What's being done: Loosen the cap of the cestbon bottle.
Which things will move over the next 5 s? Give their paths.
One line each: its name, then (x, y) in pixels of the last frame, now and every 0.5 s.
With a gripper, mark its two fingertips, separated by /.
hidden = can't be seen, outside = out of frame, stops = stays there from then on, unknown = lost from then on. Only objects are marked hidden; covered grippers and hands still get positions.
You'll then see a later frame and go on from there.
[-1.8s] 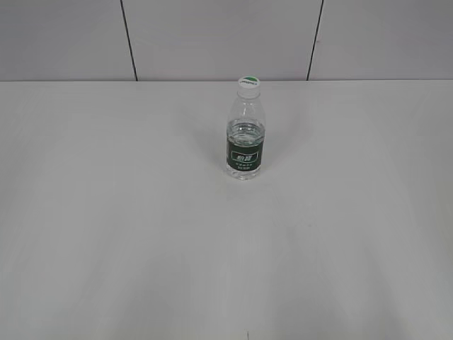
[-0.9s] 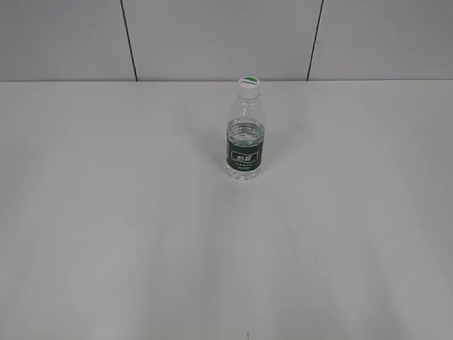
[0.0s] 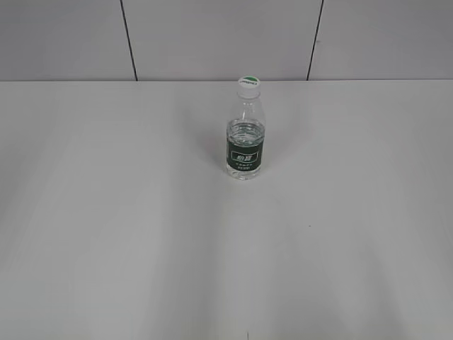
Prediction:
robot's left gripper: outside outside outside outside (70, 43)/(100, 53) (98, 90)/(122, 103) (130, 114)/(147, 131) (156, 119)/(172, 138) (179, 126)/(195, 144) (206, 133)/(223, 151) (221, 128)/(238, 146)

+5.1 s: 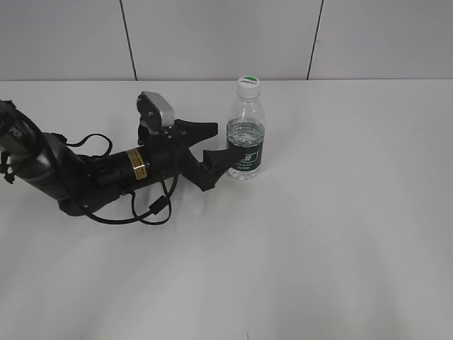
clear water bottle with green label: (246, 135) (246, 134) (247, 133) (246, 132) (246, 132) (246, 132) (246, 137) (227, 136) (212, 154) (217, 156) (222, 157)
white and green bottle cap: (248, 86) (249, 84) (250, 84) (248, 83) (247, 81) (247, 81) (248, 87) (229, 82) (216, 103) (219, 105) (222, 107)
robot's left gripper: (223, 131)/(240, 148) (234, 127)/(251, 144) (248, 133)/(264, 149) (255, 132)/(271, 148) (256, 134)/(271, 148) (259, 133)/(270, 145) (260, 136)/(269, 150) (242, 134)/(252, 149) (225, 155)/(237, 170) (236, 158)/(248, 173) (236, 159)/(248, 173)

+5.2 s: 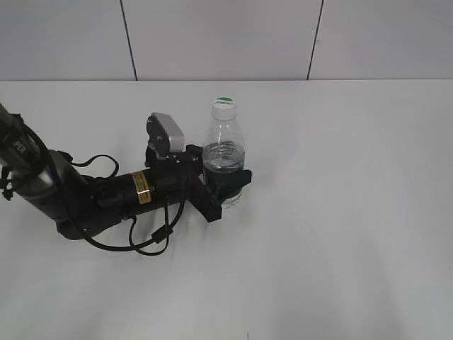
robot's right gripper: outside outside outside outside outside (386, 43)/(426, 42) (311, 43)/(349, 43) (240, 84)/(278, 85) (209, 100)/(249, 100) (210, 102)/(249, 100) (210, 112)/(247, 110)

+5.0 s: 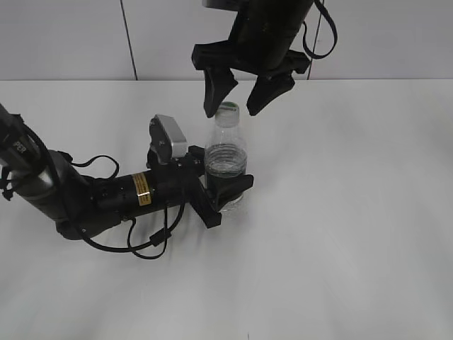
robot's right gripper: (210, 112)/(247, 110) (215, 112)/(235, 111) (215, 113)/(232, 109) (217, 117)/(225, 105) (220, 117)/(220, 102) (226, 119)/(218, 102) (227, 121)/(222, 101) (215, 100)/(227, 78) (218, 75)/(253, 70) (205, 106)/(241, 98) (208, 110)/(243, 102)

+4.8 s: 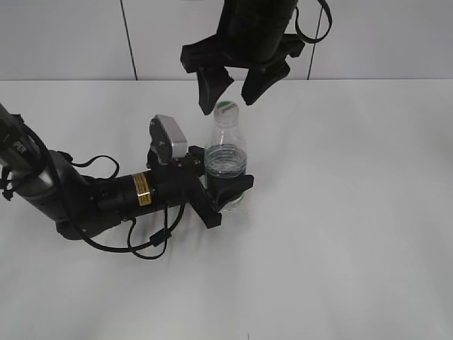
robot's right gripper: (208, 108)/(243, 100) (208, 110)/(243, 102) (208, 118)/(242, 109) (216, 117)/(233, 110) (221, 121)/(227, 107) (229, 122)/(221, 106) (233, 121)/(222, 105) (226, 128)/(222, 100) (215, 119)/(231, 92) (205, 92)/(242, 80) (209, 88)/(251, 82)

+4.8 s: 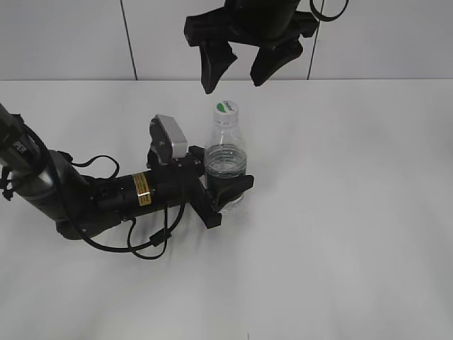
white and green bottle cap: (226, 112) (226, 112) (226, 112) (226, 112) (226, 112) (225, 112) (224, 109) (224, 103) (224, 96) (223, 76) (255, 44)
robot's right gripper: (211, 87)/(252, 81) (205, 107)/(245, 101) (207, 110)/(246, 103) (207, 117)/(246, 109) (217, 115)/(237, 111) (217, 119)/(229, 108) (222, 122)/(219, 105) (228, 120)/(217, 104) (231, 113)/(218, 97) (214, 86)/(206, 66) (231, 54)/(247, 43)

